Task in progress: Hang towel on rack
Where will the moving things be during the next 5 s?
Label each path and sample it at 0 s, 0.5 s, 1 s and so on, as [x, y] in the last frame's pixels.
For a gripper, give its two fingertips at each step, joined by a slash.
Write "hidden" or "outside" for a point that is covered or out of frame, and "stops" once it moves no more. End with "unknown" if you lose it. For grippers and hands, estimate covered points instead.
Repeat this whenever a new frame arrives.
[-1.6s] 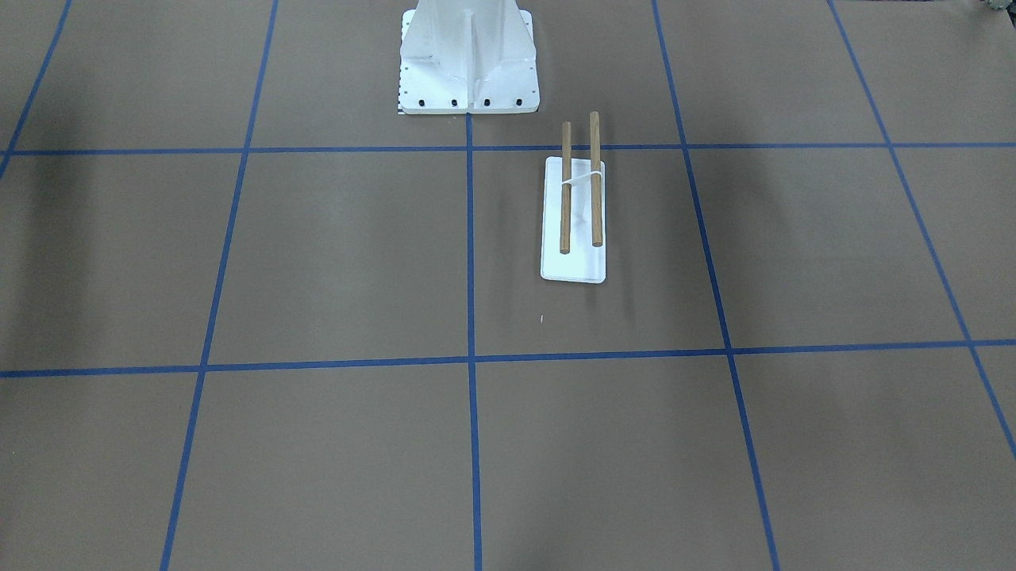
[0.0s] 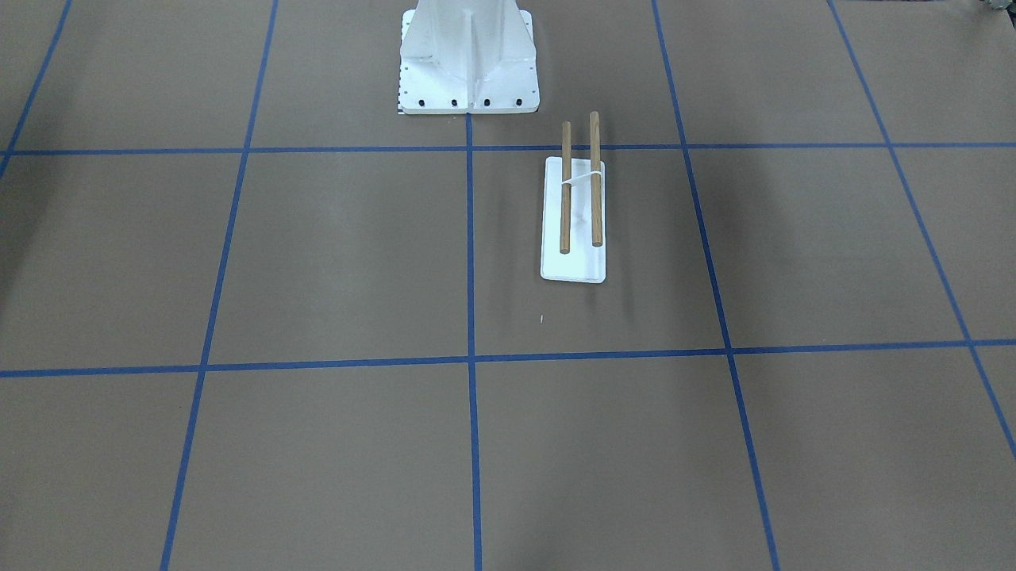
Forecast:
robot's left gripper: outside outside outside outside outside outside outside outside outside outside/[946, 293] [843, 319]/[790, 309]
robot's right gripper: outside outside outside outside outside outside outside outside outside outside [73, 318]/[71, 318]

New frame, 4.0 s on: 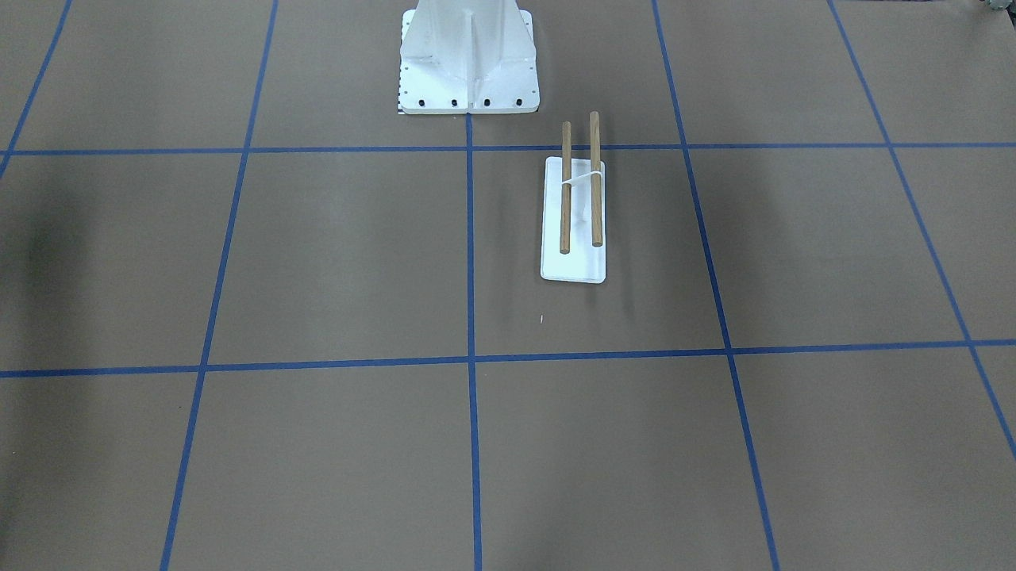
grey towel with blue underside: hidden hidden [152, 358] [251, 356] [314, 334] [372, 310] [416, 289] [431, 275] [446, 262] stops
robot's left gripper: outside outside/[951, 291] [853, 319]/[800, 309] [652, 289]/[604, 275] [556, 256]/[512, 250] [511, 242]/[470, 253] [492, 239]/[455, 257] [487, 246]/[454, 266] [489, 250]/[460, 268] [490, 249]/[461, 268] [482, 244]/[453, 261]
robot's right gripper: outside outside [65, 319]/[63, 319] [201, 303]/[199, 303] [277, 273]/[275, 273] [360, 236]/[358, 236] [412, 212]/[411, 212] [442, 180]/[440, 180] stops

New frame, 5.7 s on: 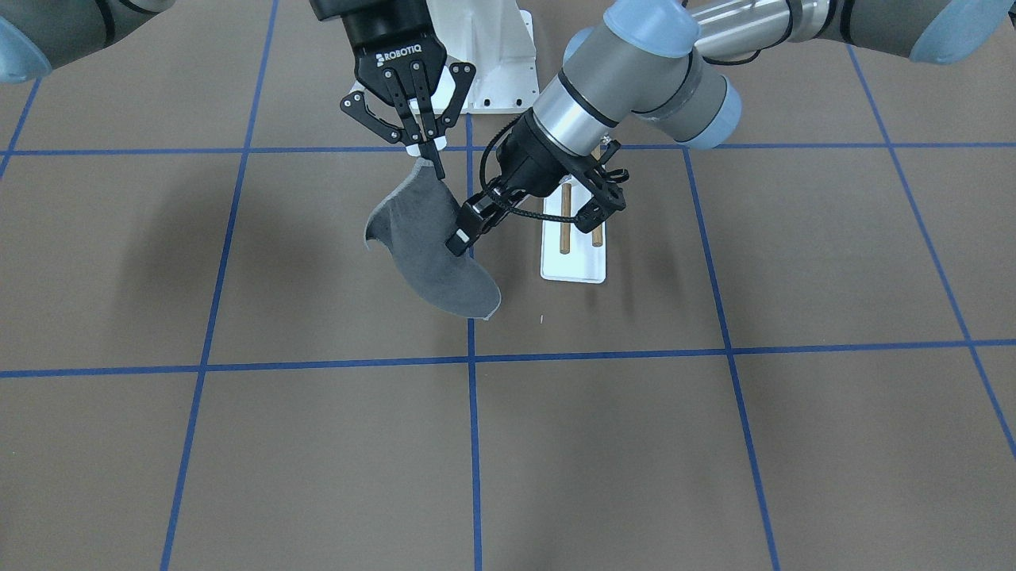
grey towel with blue underside: [432, 246] [452, 264] [473, 283] [494, 292] [518, 253] [553, 220] [570, 211] [576, 220] [582, 229] [593, 250] [604, 271]
robot's left gripper: [458, 247]/[453, 250] [454, 246]/[453, 246] [462, 254]/[461, 254] [498, 274]/[498, 275] [526, 203]/[525, 203] [554, 148]/[553, 147] [602, 164]/[601, 163] [599, 177]/[598, 177] [600, 191]/[598, 189] [631, 211]/[596, 188] [656, 222]/[608, 194]
robot's right gripper: [439, 179]/[437, 180] [444, 172]/[426, 177] [461, 153]/[387, 174] [397, 182]/[318, 200] [284, 270]/[201, 280] [150, 350]/[57, 365] outside outside outside outside outside

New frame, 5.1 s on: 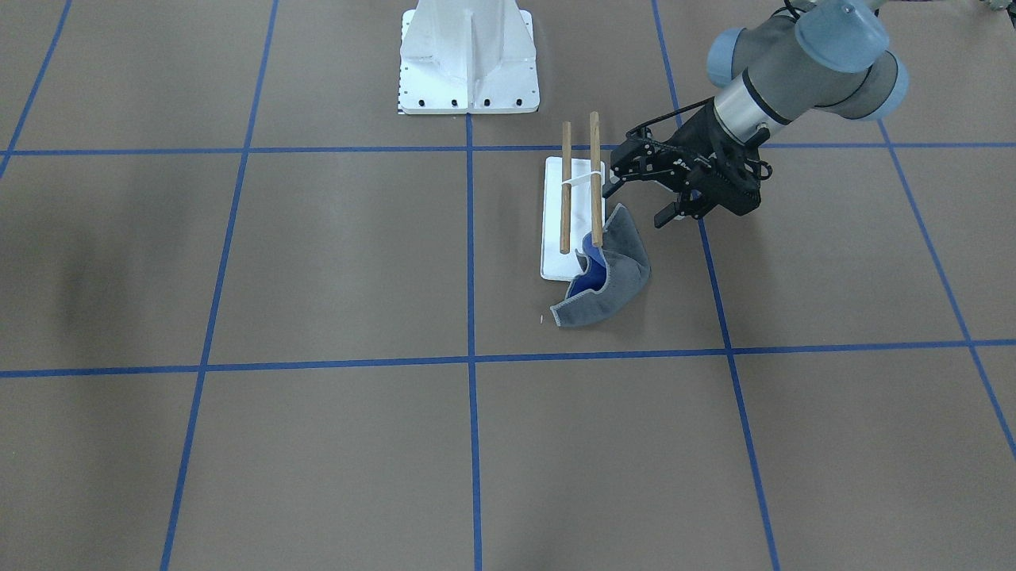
grey towel with blue underside: [606, 276] [606, 276] [606, 276] [606, 276] [606, 278] [605, 280] [605, 255] [606, 225] [606, 196] [592, 192] [575, 197]
robot's left gripper: [654, 223]/[606, 194] [651, 225]/[602, 199] [643, 265]/[589, 249] [643, 296]/[589, 285] [620, 288]/[579, 279] [606, 287]/[603, 286] [634, 257]/[632, 257] [646, 183]/[644, 182] [595, 126]/[594, 126] [563, 117]/[561, 116] [564, 115]/[528, 101]

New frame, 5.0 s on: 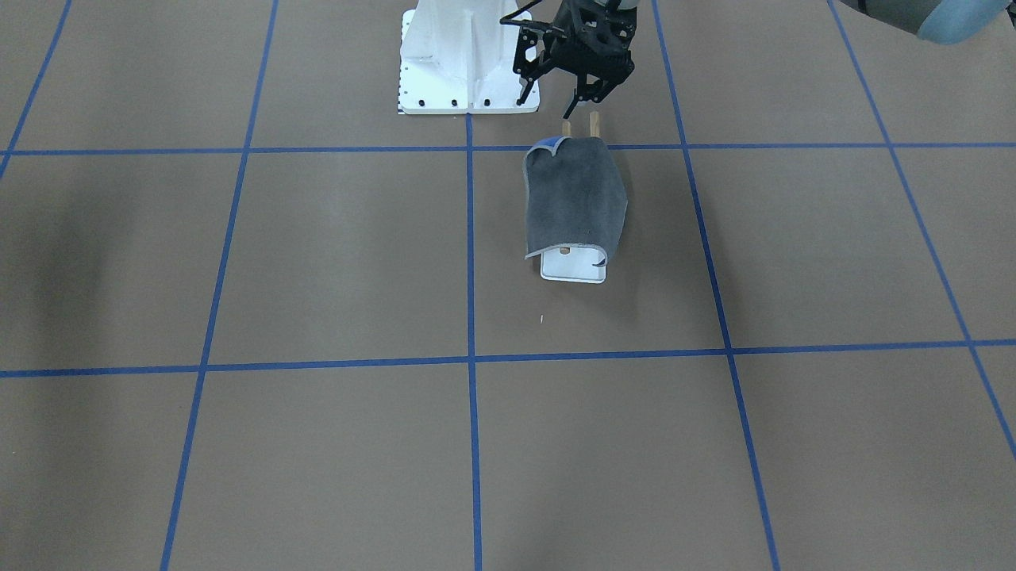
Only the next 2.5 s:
robot's left gripper: [563, 115]/[529, 103] [643, 161]/[579, 139] [874, 278]/[794, 251] outside outside outside

